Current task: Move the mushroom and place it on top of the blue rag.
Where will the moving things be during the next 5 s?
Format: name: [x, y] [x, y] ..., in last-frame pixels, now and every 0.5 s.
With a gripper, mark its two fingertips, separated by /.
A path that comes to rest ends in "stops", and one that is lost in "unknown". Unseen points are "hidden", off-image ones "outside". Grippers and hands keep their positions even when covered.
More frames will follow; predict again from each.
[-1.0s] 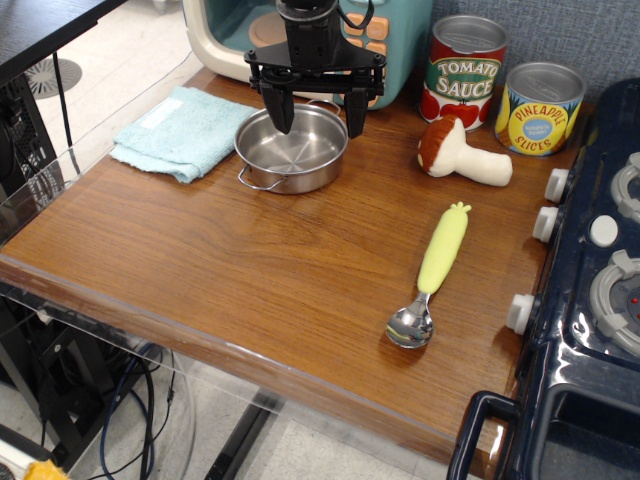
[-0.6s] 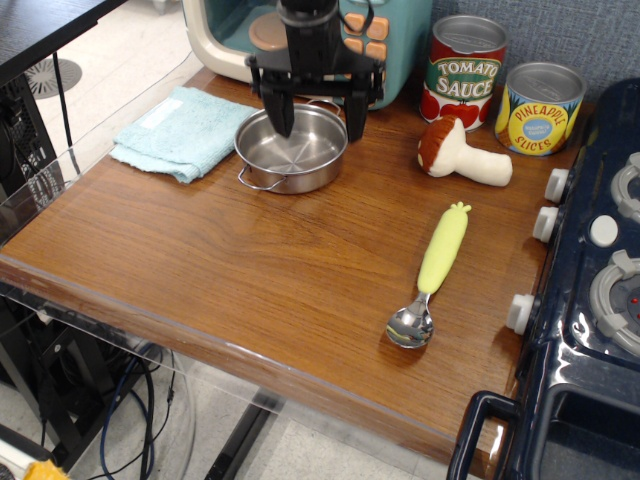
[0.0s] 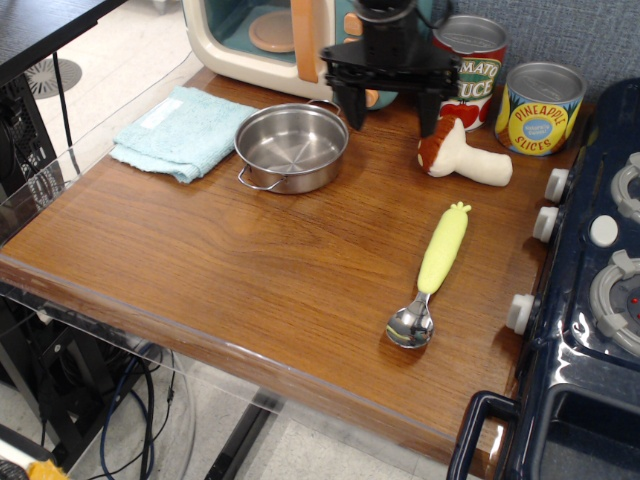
plush mushroom with brown cap: [461, 155] [464, 155] [470, 156] [444, 148] [401, 138] [269, 105] [196, 76] [184, 99] [183, 124] stops
black robot gripper: [357, 129]/[427, 136] [397, 138]/[455, 147] [430, 149]/[469, 156] [407, 144]/[436, 150] [363, 135]/[390, 139] [231, 108]/[257, 105] [163, 83]/[189, 79] [153, 105]/[180, 102] [151, 128]/[182, 125] [140, 118]/[192, 113] [136, 100]/[203, 92]

